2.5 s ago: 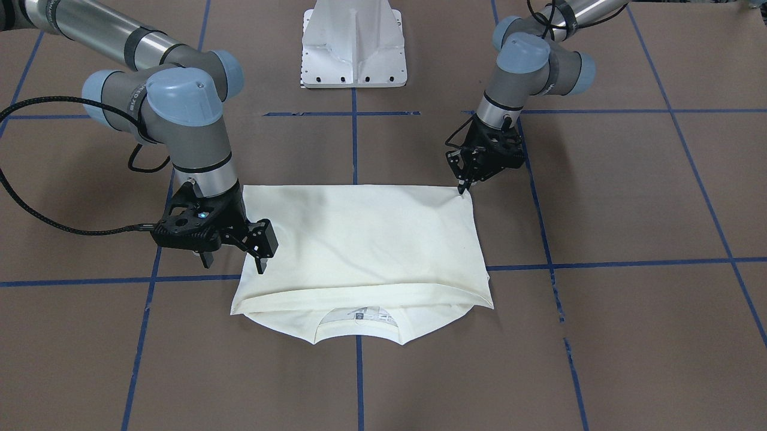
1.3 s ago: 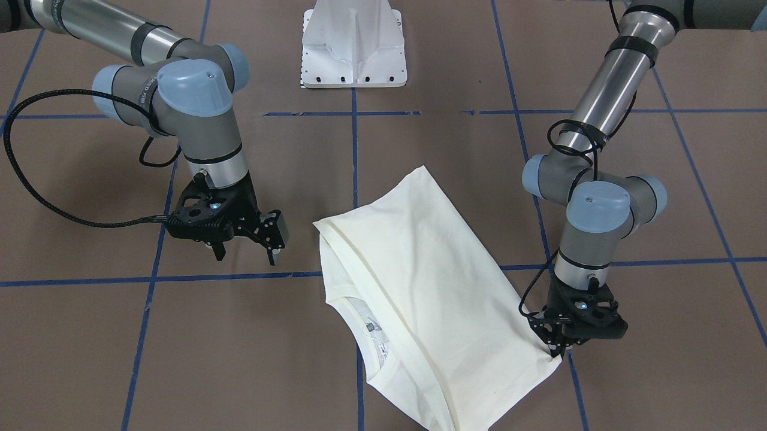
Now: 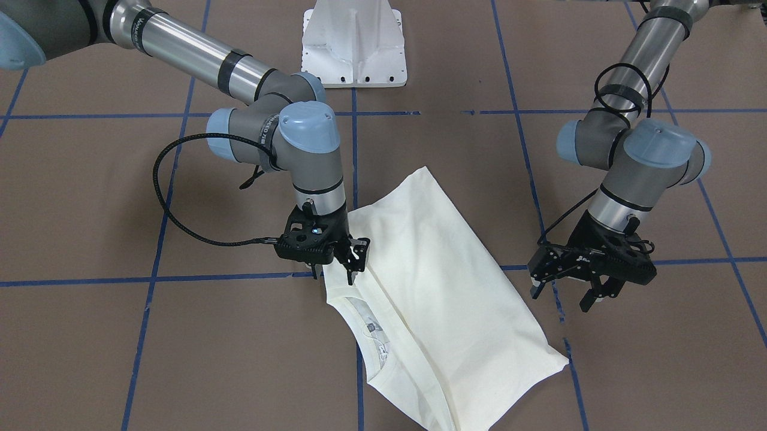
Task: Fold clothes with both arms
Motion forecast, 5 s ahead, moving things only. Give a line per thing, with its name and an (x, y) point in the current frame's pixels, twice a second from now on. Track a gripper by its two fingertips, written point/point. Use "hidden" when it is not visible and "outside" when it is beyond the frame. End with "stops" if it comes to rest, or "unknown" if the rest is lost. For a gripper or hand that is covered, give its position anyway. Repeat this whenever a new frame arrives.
white T-shirt: (429, 302) (429, 302) (428, 301) (410, 289) (391, 278) (373, 266) (367, 263) stops
robot's left gripper: (580, 307)/(534, 295) (580, 307)/(534, 295) (580, 307)/(535, 295) (580, 307)/(535, 295) (579, 307)/(534, 295) (579, 307)/(533, 294) (577, 306)/(531, 293) (574, 274)/(529, 261) (560, 215)/(515, 204) (552, 205)/(507, 194) (551, 206)/(506, 195)
robot's right gripper: (348, 279)/(325, 275) (340, 278)/(322, 276) (338, 279)/(321, 278) (329, 279)/(329, 279) (316, 254)/(316, 254) (298, 193)/(298, 193) (297, 188)/(282, 188) (310, 184)/(268, 188) (326, 176)/(284, 180) (326, 165)/(299, 174) (317, 156)/(297, 164)

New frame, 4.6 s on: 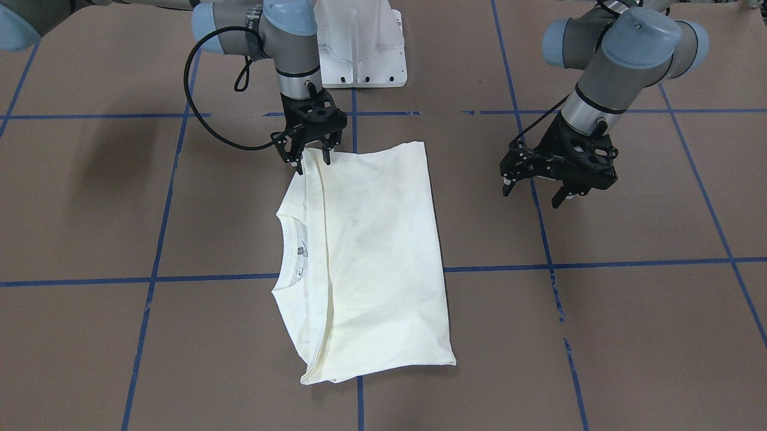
robot's left gripper: (552, 205)/(507, 194) (551, 206)/(506, 195) (551, 206)/(506, 195) (550, 206)/(505, 195) (548, 205)/(504, 194) (548, 205)/(504, 194) (537, 199)/(493, 190) (469, 163)/(431, 160) (438, 152)/(411, 153) (429, 154)/(409, 155) (422, 147)/(404, 149)
robot's right gripper: (326, 163)/(300, 173) (316, 156)/(296, 163) (315, 152)/(299, 159) (306, 155)/(305, 155) (291, 153)/(291, 153) (293, 144)/(277, 146) (311, 141)/(272, 148) (313, 138)/(275, 146) (307, 144)/(269, 151) stops

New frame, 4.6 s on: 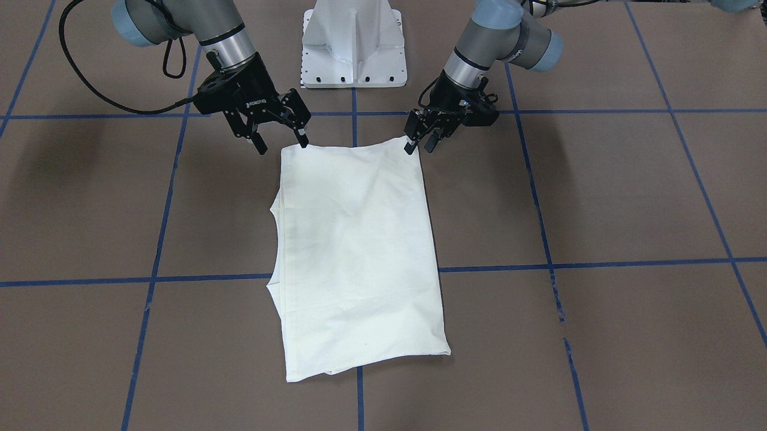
robot's left gripper: (427, 152)/(408, 153) (421, 146)/(403, 148) (419, 145)/(401, 147) (418, 145)/(400, 147) (416, 145)/(398, 147) (415, 148)/(398, 150) (408, 148)/(399, 149) (401, 148)/(401, 148) stops
robot's right gripper: (304, 147)/(267, 153) (304, 147)/(267, 153) (304, 148)/(266, 154) (303, 149)/(265, 155) (303, 149)/(265, 155) (304, 149)/(266, 155) (304, 150)/(266, 155) (300, 160)/(268, 158) (305, 152)/(281, 145) (308, 157)/(285, 148) (313, 161)/(289, 152)

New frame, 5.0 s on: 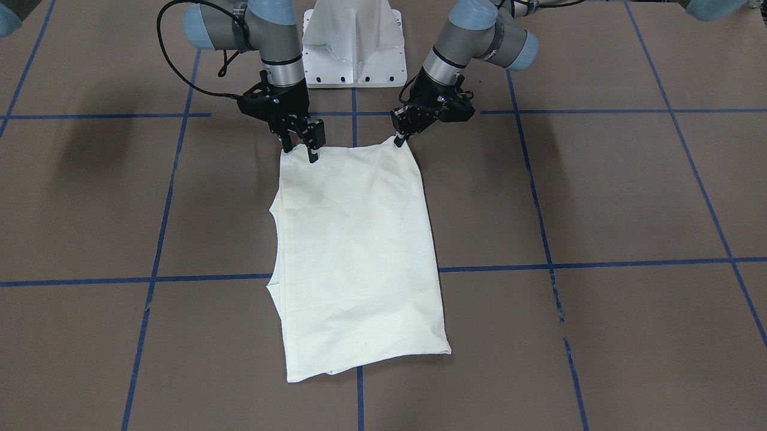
white T-shirt: (357, 257) (357, 257) (357, 257) (358, 232) (359, 181) (353, 127) (351, 129) (351, 154) (352, 159) (352, 165) (353, 169)
robot's left gripper: (398, 147)/(397, 147) (398, 147)/(397, 147) (398, 146)/(397, 146) (396, 139)/(395, 140) (402, 79)/(401, 79) (419, 28)/(418, 28) (408, 75)/(407, 75) (412, 100)/(412, 100) (405, 136)/(404, 136) (409, 153)/(408, 154) (410, 157)/(409, 157)
robot's right gripper: (313, 161)/(289, 152) (312, 162)/(293, 154) (307, 160)/(304, 158) (310, 155)/(309, 155) (312, 90)/(311, 90) (291, 25)/(291, 25) (304, 66)/(303, 66) (308, 111)/(307, 110) (299, 146)/(298, 145) (298, 172)/(297, 172) (297, 177)/(296, 177)

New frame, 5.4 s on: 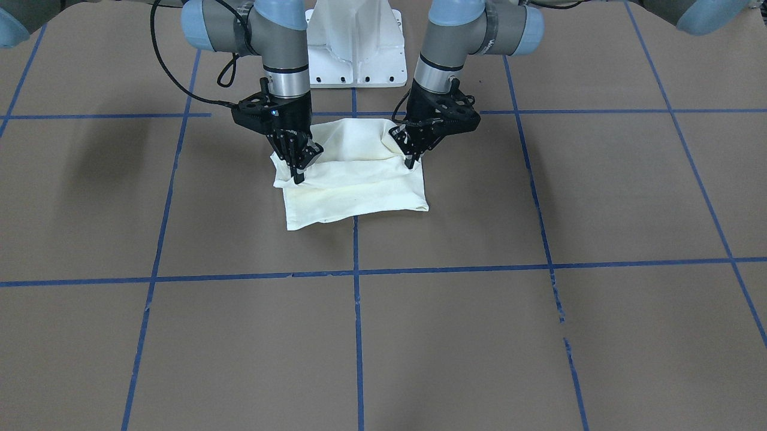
robot's left gripper: (411, 167)/(410, 167) (411, 171)/(410, 171) (415, 167)/(402, 169) (429, 150)/(390, 149) (428, 148)/(389, 146) (428, 145)/(388, 143) (428, 144)/(388, 143) (422, 150)/(387, 142) (407, 156)/(376, 142) (394, 146)/(367, 131) (394, 153)/(377, 144)
robot's right gripper: (298, 182)/(297, 182) (298, 186)/(297, 186) (306, 188)/(292, 182) (333, 160)/(295, 154) (333, 160)/(294, 158) (320, 205)/(280, 199) (305, 256)/(263, 244) (305, 243)/(261, 234) stops

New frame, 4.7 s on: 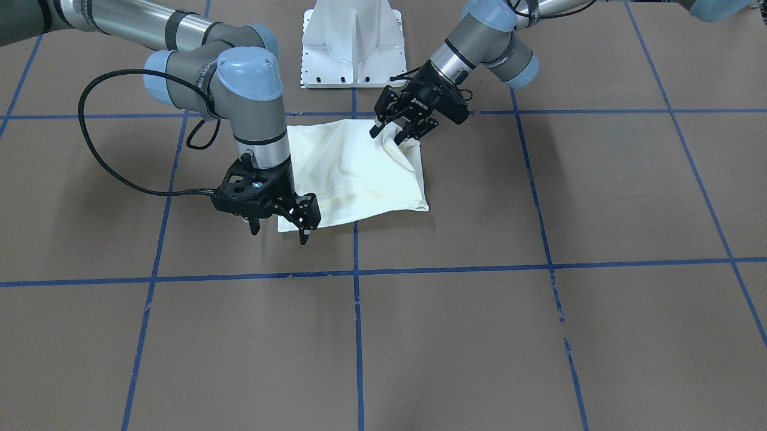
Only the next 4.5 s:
robot's left gripper: (390, 147)/(371, 137) (398, 157)/(383, 149) (399, 157)/(398, 156) (414, 160)/(414, 160) (423, 166)/(421, 166) (425, 156)/(403, 146) (426, 147)/(398, 132) (415, 145)/(401, 138) (413, 144)/(401, 138) (410, 141)/(399, 135)

